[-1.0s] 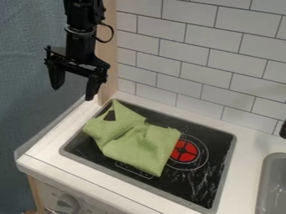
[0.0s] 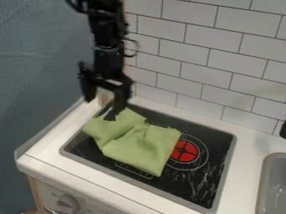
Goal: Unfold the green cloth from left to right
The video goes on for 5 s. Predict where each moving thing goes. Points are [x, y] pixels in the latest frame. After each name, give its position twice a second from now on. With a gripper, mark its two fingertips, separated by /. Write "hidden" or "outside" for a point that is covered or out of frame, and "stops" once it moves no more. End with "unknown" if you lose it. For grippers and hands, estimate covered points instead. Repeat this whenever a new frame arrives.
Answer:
green cloth: [134, 139] [134, 139] [134, 139] [133, 139] [133, 139] [133, 140] [132, 140] [132, 138] [139, 140] [147, 142] [153, 145]
black robot gripper: [88, 101]/[115, 114] [113, 112]/[136, 126] [123, 123]/[143, 135] [125, 129]/[142, 139] [127, 133]/[138, 141] [128, 136]/[136, 142] [128, 137]/[134, 143] [134, 125]/[140, 129] [164, 126]/[171, 129] [204, 140]/[211, 144] [223, 162]/[229, 165]

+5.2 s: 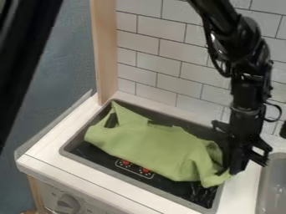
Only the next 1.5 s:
black robot gripper: [228, 171]/[235, 174] [229, 172]/[242, 178] [222, 165]/[249, 179] [224, 153]/[256, 162]

